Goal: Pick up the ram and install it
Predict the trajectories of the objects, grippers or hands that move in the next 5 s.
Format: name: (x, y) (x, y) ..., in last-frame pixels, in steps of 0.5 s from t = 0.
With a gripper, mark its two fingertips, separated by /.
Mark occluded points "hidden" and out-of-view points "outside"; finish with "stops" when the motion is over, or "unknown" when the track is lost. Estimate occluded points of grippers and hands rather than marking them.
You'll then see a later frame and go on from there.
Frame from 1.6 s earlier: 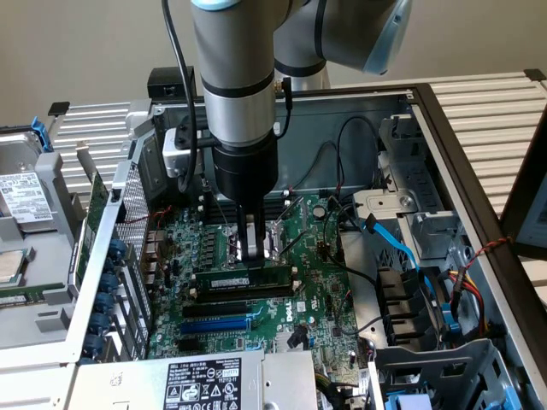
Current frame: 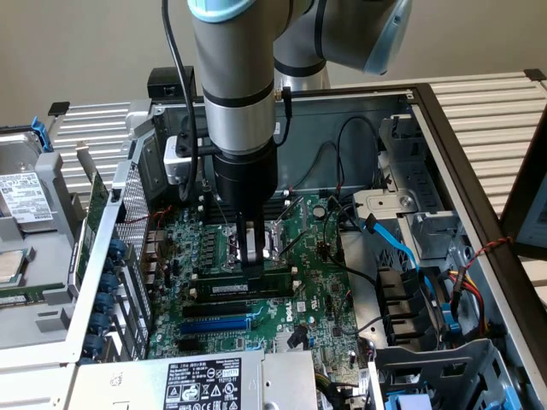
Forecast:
black two-finger gripper: (255, 290)/(254, 286) (252, 288)/(251, 281) (249, 285)/(248, 277) (248, 283)/(247, 275) (247, 281)/(246, 275) (247, 280)/(246, 274) (244, 278)/(243, 274) (242, 274)/(241, 271) (243, 277)/(243, 273) stops

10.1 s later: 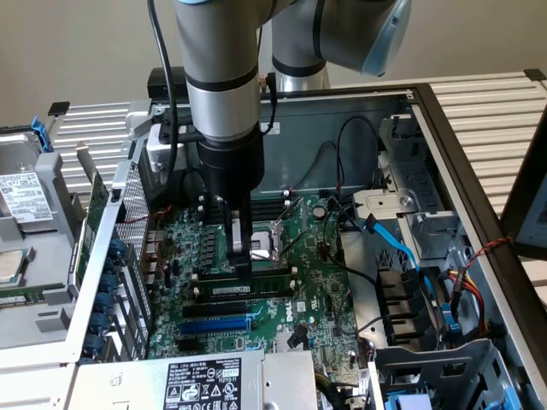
black two-finger gripper: (244, 280)/(244, 276) (244, 274)/(243, 270) (243, 267)/(242, 264) (243, 267)/(242, 264) (242, 268)/(242, 264) (241, 268)/(242, 265) stops

